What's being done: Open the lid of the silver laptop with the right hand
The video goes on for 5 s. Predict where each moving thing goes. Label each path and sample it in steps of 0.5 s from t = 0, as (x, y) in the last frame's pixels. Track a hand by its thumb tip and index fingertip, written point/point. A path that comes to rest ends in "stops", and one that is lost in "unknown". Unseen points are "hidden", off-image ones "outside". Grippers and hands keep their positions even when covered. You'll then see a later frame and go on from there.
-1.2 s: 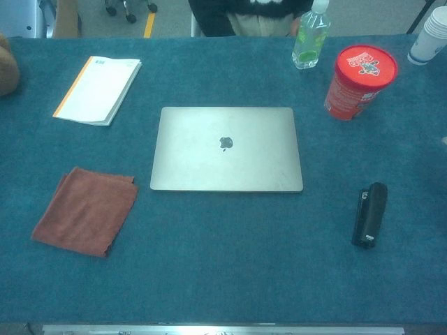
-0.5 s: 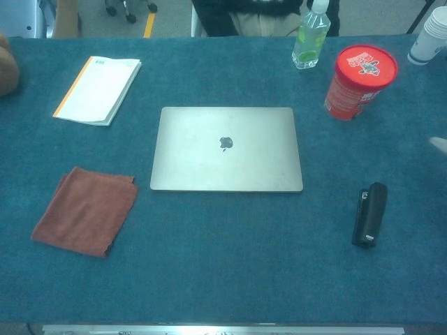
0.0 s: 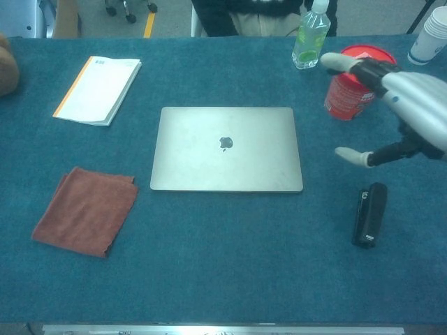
silver laptop: (227, 148) (227, 148) (227, 148) (227, 148) (227, 148) (225, 143) (222, 136) (221, 130) (221, 127) stops
right robot hand: (337, 151)/(323, 60) (268, 185)/(239, 103) (239, 199)/(206, 126) (232, 200)/(202, 134) (228, 197)/(199, 135) (223, 186)/(196, 133) (217, 167)/(192, 119) (214, 145)/(186, 97) (214, 130)/(186, 81) (215, 120)/(187, 70) (218, 113)/(191, 62)
left robot hand: outside outside outside outside outside outside outside outside (15, 182)/(51, 151) (56, 188)/(95, 158) (99, 189)/(137, 161)

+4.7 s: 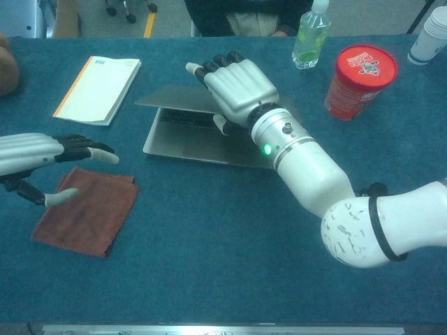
silver laptop: (222, 126) (223, 126) (223, 126) (223, 122) (223, 108) (225, 92) (227, 88) stops
right robot hand: (215, 117)/(188, 66) (220, 110)/(193, 59) (221, 108)/(193, 57) (227, 92)/(202, 38) (246, 63)/(224, 12) (259, 32)/(240, 0) (259, 20)/(242, 0) (258, 16)/(242, 0) (257, 15)/(246, 0) (326, 38)/(324, 0) (406, 79)/(412, 3)
left robot hand: (77, 191)/(117, 161) (114, 188)/(150, 161) (135, 184)/(168, 161) (137, 187)/(168, 165) (137, 188)/(168, 166) (136, 187)/(166, 165) (136, 186)/(166, 164) (134, 184)/(164, 161) (109, 159)/(138, 131) (58, 130)/(87, 90) outside

